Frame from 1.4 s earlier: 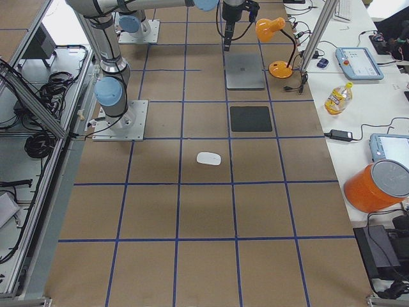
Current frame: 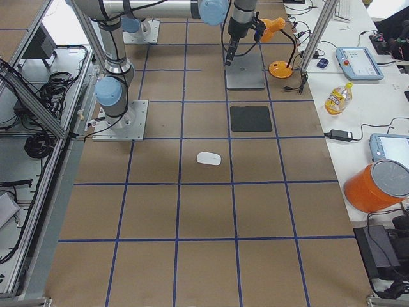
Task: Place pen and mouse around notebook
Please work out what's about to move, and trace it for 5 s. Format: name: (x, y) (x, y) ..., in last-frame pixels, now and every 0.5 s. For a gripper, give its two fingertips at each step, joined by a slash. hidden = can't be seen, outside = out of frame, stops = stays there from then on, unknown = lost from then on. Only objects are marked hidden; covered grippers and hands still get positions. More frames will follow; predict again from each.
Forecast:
white computer mouse: (209, 159) (209, 159) (209, 159) (209, 159) (209, 159) (209, 159) (214, 154) (231, 136) (251, 117) stops
right gripper: (228, 65)/(228, 57) (222, 102)/(222, 93) (216, 138)/(217, 128) (210, 165)/(212, 154) (207, 167)/(208, 155) (207, 167)/(208, 156) (213, 160)/(214, 150) (231, 141)/(231, 132) (251, 123)/(251, 114) stops

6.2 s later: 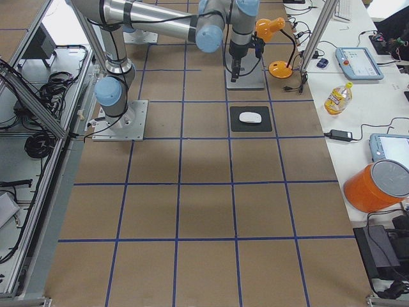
pink pen: hidden hidden (210, 60) (210, 62) (209, 64) (208, 67) stops
right gripper: (233, 82)/(234, 73) (227, 62)/(227, 53) (221, 44)/(221, 36) (223, 45)/(223, 38) stops
left gripper: outside outside (208, 56)/(213, 57) (207, 58)/(213, 59) (207, 60)/(213, 61) (207, 62)/(212, 63) (207, 59)/(215, 60) (209, 44)/(222, 46) (210, 36)/(227, 38) outside outside

